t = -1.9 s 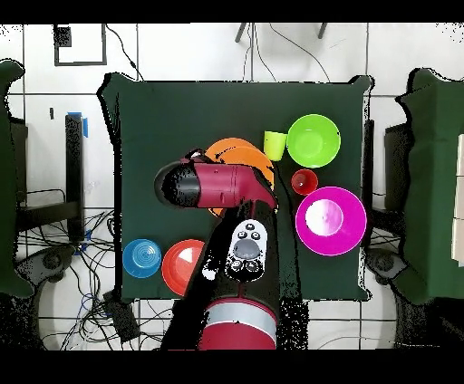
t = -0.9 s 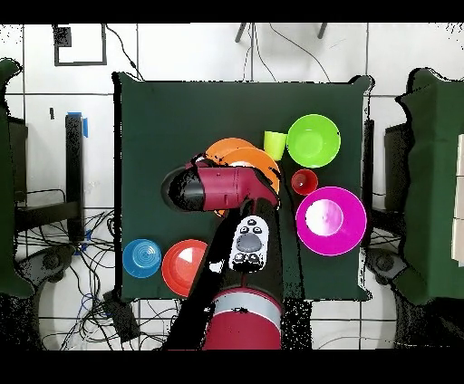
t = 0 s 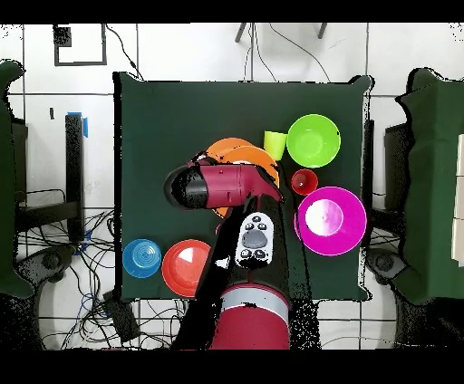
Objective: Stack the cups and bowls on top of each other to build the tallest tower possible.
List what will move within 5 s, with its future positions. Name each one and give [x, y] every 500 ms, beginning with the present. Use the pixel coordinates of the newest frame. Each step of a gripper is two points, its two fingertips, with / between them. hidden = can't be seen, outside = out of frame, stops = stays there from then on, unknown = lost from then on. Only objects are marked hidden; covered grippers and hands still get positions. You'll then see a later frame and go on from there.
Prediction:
large orange bowl: [244, 182] [244, 181] [240, 178] [235, 174] [233, 173] [232, 172] [231, 172] [231, 172] [225, 168] [216, 163] [215, 162]
smaller orange bowl: [234, 169] [234, 169] [230, 166] [225, 161] [224, 161] [223, 160] [223, 159] [223, 159] [216, 155] [208, 150] [207, 149]
gripper: [221, 163]/[221, 163] [221, 163]/[221, 163] [218, 161]/[218, 161] [213, 156]/[213, 156] [212, 156]/[212, 156] [210, 156]/[210, 156] [210, 154]/[210, 154] [210, 152]/[210, 152] [205, 150]/[205, 150] [190, 150]/[190, 150] [191, 147]/[191, 147]

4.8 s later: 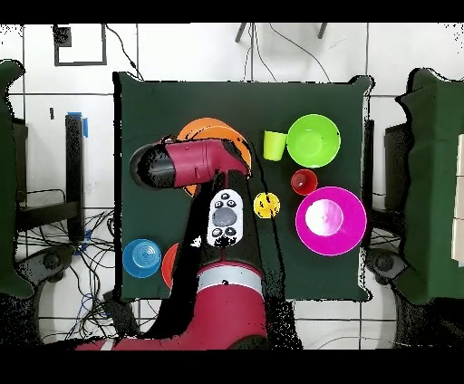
large orange bowl: [215, 162] [215, 162] [215, 162] [216, 163] [217, 163] [217, 164] [216, 169] [215, 174] [212, 181] [207, 184] [204, 181]
gripper: [190, 148]/[190, 148] [191, 146]/[191, 146] [192, 146]/[192, 146] [192, 146]/[192, 146] [192, 147]/[192, 147] [192, 150]/[192, 150] [192, 159]/[192, 159] [191, 161]/[191, 161] [190, 167]/[190, 167] [185, 174]/[185, 174] [178, 168]/[178, 168]

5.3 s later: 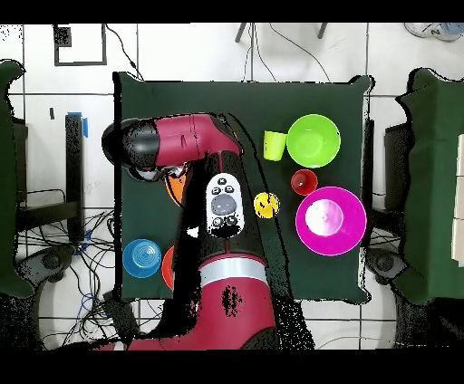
large orange bowl: [203, 175] [196, 176] [199, 178] [205, 177] [211, 173] [215, 163] [214, 164] [213, 159] [209, 147] [205, 146] [204, 147]
gripper: [176, 164]/[176, 164] [172, 159]/[172, 159] [178, 160]/[178, 160] [185, 159]/[185, 159] [187, 157]/[187, 157] [187, 155]/[187, 155] [188, 153]/[188, 153] [188, 146]/[188, 146] [182, 136]/[182, 136] [175, 138]/[175, 138] [175, 141]/[175, 141]

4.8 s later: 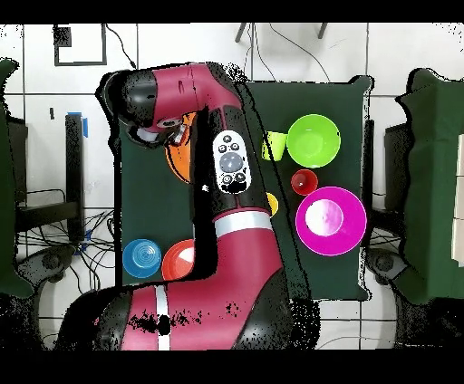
gripper: [175, 140]/[175, 140] [175, 141]/[175, 141] [175, 143]/[175, 143] [169, 141]/[178, 145] [165, 141]/[179, 146] [164, 142]/[178, 146] [164, 142]/[178, 146] [164, 139]/[178, 144] [164, 136]/[178, 141] stops

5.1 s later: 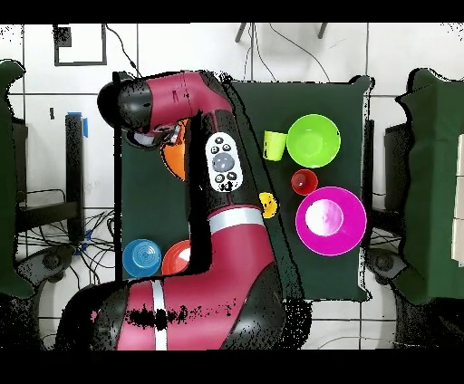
gripper: [163, 135]/[177, 140] [162, 135]/[176, 140] [161, 138]/[174, 143] [159, 138]/[173, 143] [156, 135]/[170, 140] [153, 129]/[168, 134] [148, 127]/[163, 132] [138, 121]/[155, 127] [163, 128]/[181, 136] [187, 148]/[205, 158] [204, 177]/[222, 188]

